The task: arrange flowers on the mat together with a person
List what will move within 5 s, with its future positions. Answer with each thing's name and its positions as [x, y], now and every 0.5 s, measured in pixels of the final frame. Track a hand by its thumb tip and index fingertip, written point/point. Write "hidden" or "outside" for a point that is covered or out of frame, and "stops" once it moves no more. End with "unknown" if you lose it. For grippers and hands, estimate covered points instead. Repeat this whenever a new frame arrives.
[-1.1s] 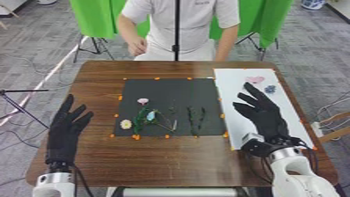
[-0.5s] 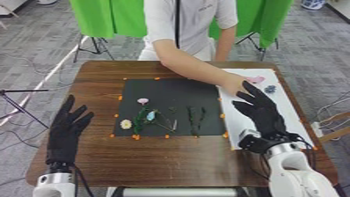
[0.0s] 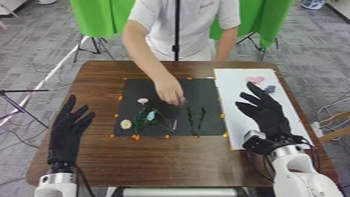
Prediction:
dark blue flower: [180, 101] [164, 112] stops
right robot hand: [236, 103]/[240, 94] [228, 96]/[233, 87] [242, 101]/[246, 91] [264, 108]/[265, 95] [277, 99]/[268, 87] [271, 93]/[259, 86] [267, 92]/[256, 87] [271, 93]/[262, 92] [266, 93]/[259, 89] [262, 92]/[255, 87] [243, 94]/[237, 88]
human hand on the left: [183, 99]/[180, 104] [162, 80]/[159, 88] [150, 45]/[147, 51] outside outside outside outside outside outside outside outside

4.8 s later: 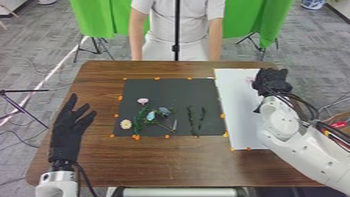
pink butterfly-shaped flower: [255, 80] [255, 80] [255, 80] [255, 80] [255, 80] hidden [255, 80] [255, 80] [255, 80] [235, 100] [221, 113]
right robot hand: [259, 92]/[253, 85] [218, 96]/[213, 91] [203, 106]/[198, 102] [199, 112]/[194, 107] [200, 112]/[194, 98] [225, 80]/[217, 70] [232, 85]/[231, 78] [234, 98]/[235, 92] [232, 102]/[236, 94] [230, 101]/[236, 92] [230, 100]/[235, 91]
human hand on the left: outside outside outside outside outside outside outside [172, 58]/[168, 63] [229, 71]/[226, 77] [237, 96]/[232, 103] outside

